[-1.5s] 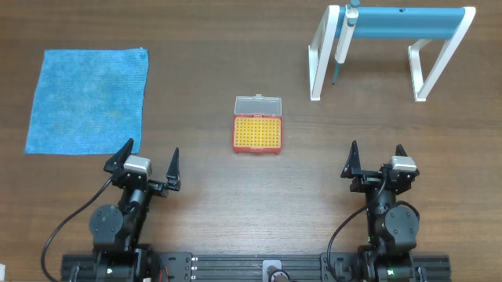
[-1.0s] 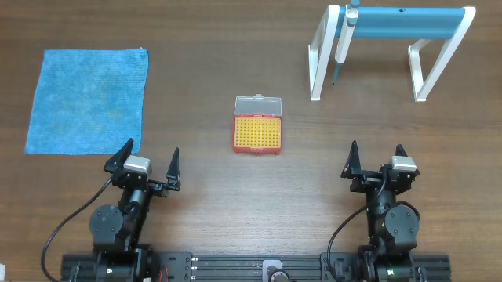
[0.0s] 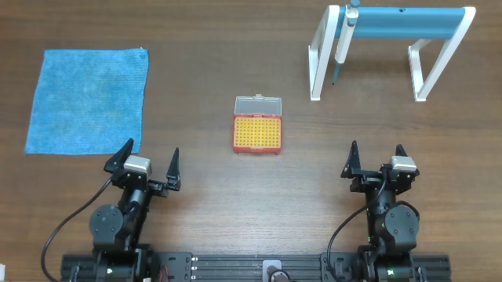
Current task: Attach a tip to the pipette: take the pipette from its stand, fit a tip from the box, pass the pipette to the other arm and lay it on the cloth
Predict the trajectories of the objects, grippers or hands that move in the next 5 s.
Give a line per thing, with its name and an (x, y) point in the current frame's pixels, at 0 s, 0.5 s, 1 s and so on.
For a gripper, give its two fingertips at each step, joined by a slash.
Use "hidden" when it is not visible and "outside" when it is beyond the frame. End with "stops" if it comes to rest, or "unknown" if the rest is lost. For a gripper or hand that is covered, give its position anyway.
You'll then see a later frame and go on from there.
right gripper: (355, 140)/(399, 144) (355, 140)/(399, 144) (355, 140)/(399, 144) (355, 140)/(399, 144) (355, 140)/(399, 144) (346, 114)/(391, 115) (336, 81)/(381, 78) (332, 62)/(377, 58) (333, 52)/(378, 50) (334, 43)/(379, 41) (337, 41)/(377, 39)

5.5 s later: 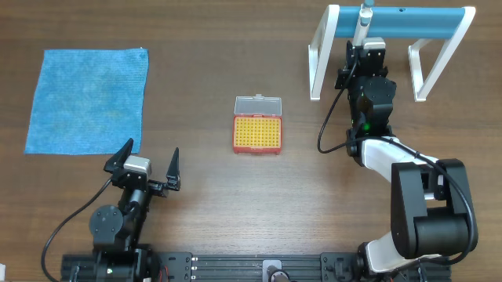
white and blue pipette: (359, 39) (360, 37) (333, 42) (275, 88) (259, 98) (255, 99) (252, 100) stops
right gripper: (349, 41)/(367, 41) (351, 36)/(367, 37) (322, 42)/(340, 44) (259, 89)/(279, 85) (245, 100)/(264, 95) (242, 102)/(261, 96) (239, 104)/(258, 98) stops

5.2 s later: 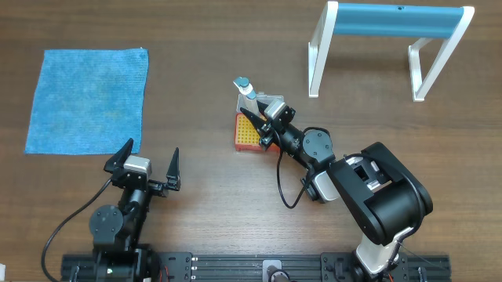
white and blue pipette: (252, 104) (252, 103) (257, 112) (264, 123) (272, 125) (274, 127) (272, 129) (270, 131) (269, 132) (272, 132) (275, 128)
yellow pipette tip: hidden hidden hidden hidden (279, 189) (271, 198) (270, 201) (269, 204) (269, 206) (272, 204) (272, 201)
left gripper: (131, 139)/(177, 147) (131, 139)/(177, 147) (131, 139)/(177, 147) (131, 139)/(177, 147) (134, 139)/(179, 148) (153, 137)/(193, 147) (196, 127)/(224, 132) (239, 117)/(255, 116) (275, 109)/(281, 104) (282, 110)/(288, 105) (284, 111)/(288, 108)
right gripper: (240, 108)/(258, 101) (240, 107)/(258, 99) (246, 118)/(264, 108) (253, 132)/(271, 120) (260, 137)/(275, 128) (259, 137)/(271, 132) (257, 139)/(269, 134) (256, 142)/(267, 137) (255, 144)/(266, 139) (257, 143)/(268, 137) (260, 139)/(271, 134)

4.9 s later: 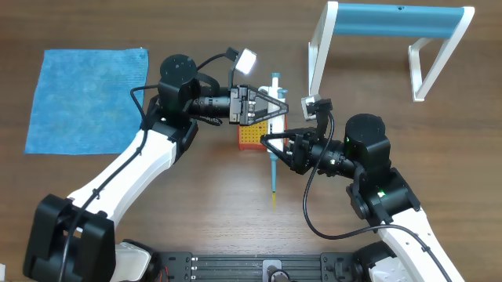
white and blue pipette: (275, 128) (276, 128) (234, 122) (191, 117) (149, 112) (128, 121) (49, 77) (74, 81) (81, 87) (83, 90) (83, 92)
yellow pipette tip: (274, 201) (264, 201) (236, 194) (207, 188) (179, 182) (155, 190) hidden hidden hidden hidden hidden
left gripper: (283, 110)/(288, 108) (285, 111)/(289, 109) (238, 107)/(244, 103) (191, 103)/(198, 97) (144, 99)/(153, 92) (118, 106)/(131, 102) (38, 65)/(52, 62) (68, 65)/(82, 65) (75, 72)/(88, 72) (77, 74)/(91, 76) (79, 76)/(92, 77)
right gripper: (260, 139)/(271, 134) (260, 139)/(271, 134) (280, 136)/(294, 134) (300, 133)/(316, 133) (319, 131)/(339, 133) (348, 146)/(354, 126) stops

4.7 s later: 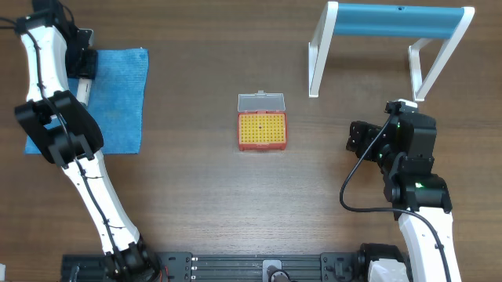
left gripper: (78, 75)/(92, 77) (79, 76)/(92, 78) (79, 77)/(93, 79) (74, 79)/(94, 81) (54, 63)/(82, 65) (41, 59)/(76, 61) (58, 105)/(97, 107) (75, 151)/(118, 153) (77, 124)/(125, 121) (97, 129)/(142, 127) (113, 141)/(154, 138)

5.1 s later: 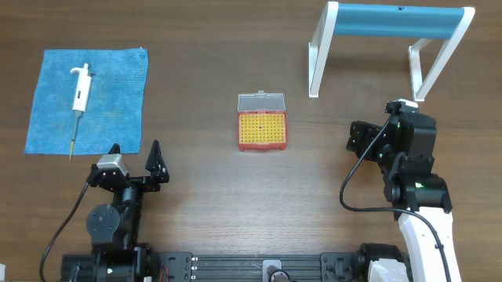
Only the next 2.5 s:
right gripper: (348, 146)/(354, 126) (348, 146)/(354, 126) (360, 107)/(400, 105) (358, 131)/(404, 133) (356, 141)/(402, 143) (356, 142)/(402, 143)

